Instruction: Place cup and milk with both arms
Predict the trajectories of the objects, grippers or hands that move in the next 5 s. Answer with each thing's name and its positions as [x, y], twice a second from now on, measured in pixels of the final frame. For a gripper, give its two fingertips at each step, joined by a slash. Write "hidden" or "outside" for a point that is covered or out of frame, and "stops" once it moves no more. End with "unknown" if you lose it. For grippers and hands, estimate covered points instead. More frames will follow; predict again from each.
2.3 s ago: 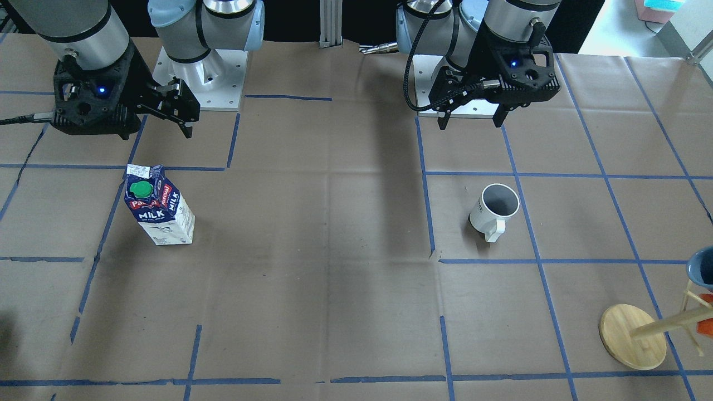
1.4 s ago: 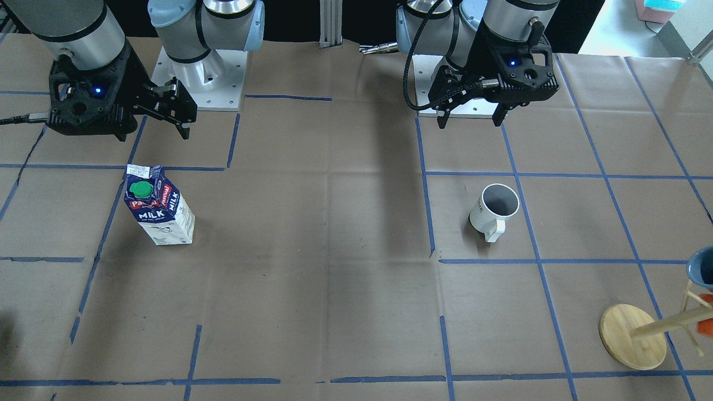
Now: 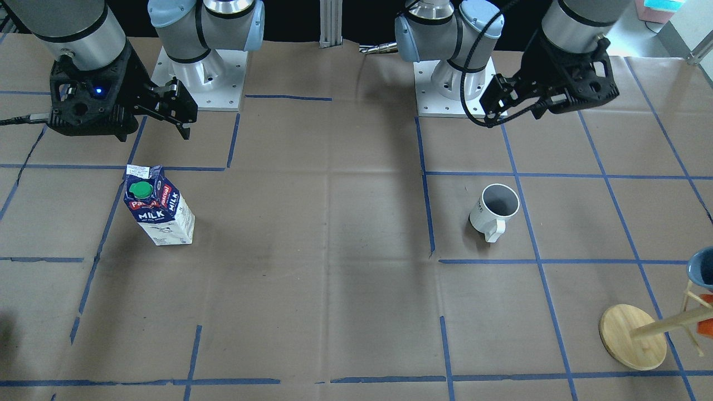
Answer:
white mug: [495, 212] [495, 212] [494, 212] [494, 213] [492, 215] [490, 217] [471, 230] [413, 266] [382, 287] [371, 295] [360, 304]
robot's left gripper: [532, 124]/[490, 131] [560, 186]/[520, 188] [553, 223]/[513, 224] [533, 223]/[496, 223] [527, 224]/[496, 224] [508, 225]/[507, 225] [492, 235]/[491, 235] [431, 273]/[429, 273] [380, 315]/[379, 315] [373, 321]/[372, 321] [377, 319]/[368, 319]

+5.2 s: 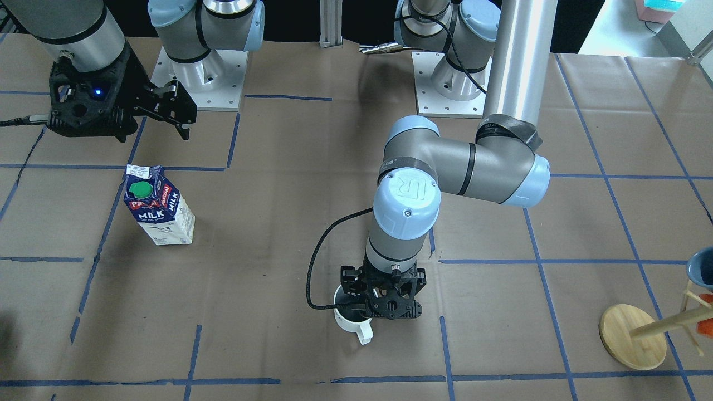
milk carton with green cap: [159, 207] [159, 207] [159, 207] [159, 207] [159, 207] [159, 207] [158, 208] [154, 210] [151, 211] [179, 233] [219, 262]
robot's left gripper: [388, 315]/[358, 314] [416, 260]/[364, 258] [485, 117]/[432, 117] [499, 52]/[446, 49] [496, 49]/[445, 46] [494, 52]/[444, 49] [500, 68]/[452, 66] [499, 79]/[453, 79] stops
robot's right gripper: [172, 141]/[109, 142] [166, 142]/[103, 144] [119, 147]/[53, 150] [104, 161]/[38, 165] [139, 208]/[80, 213] [151, 217]/[97, 222] [154, 211]/[101, 215] [152, 205]/[108, 208] [141, 208]/[111, 210] [114, 208]/[77, 208] [172, 243]/[134, 242]

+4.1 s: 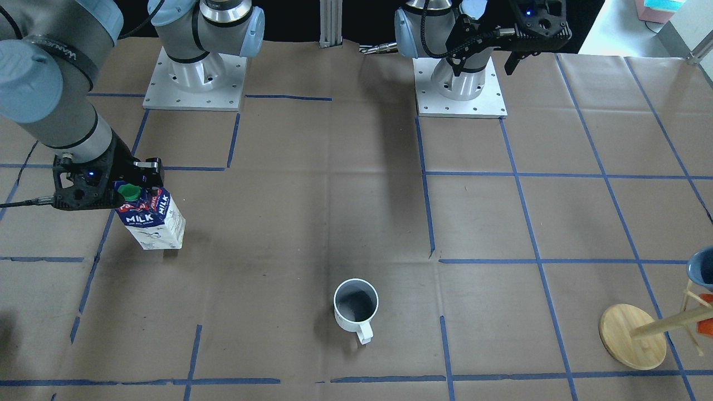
milk carton with green cap: [150, 212] [190, 241] [230, 270] [258, 282] [282, 289] [305, 296] stops
robot's right gripper: [135, 208]/[103, 210] [115, 214]/[77, 215] [205, 255]/[167, 254] [286, 292]/[251, 289] [309, 304]/[275, 301] [321, 305]/[266, 302] [289, 263]/[227, 264] [206, 161]/[141, 161] [176, 114]/[116, 112] [178, 117]/[118, 115] [188, 116]/[128, 114]

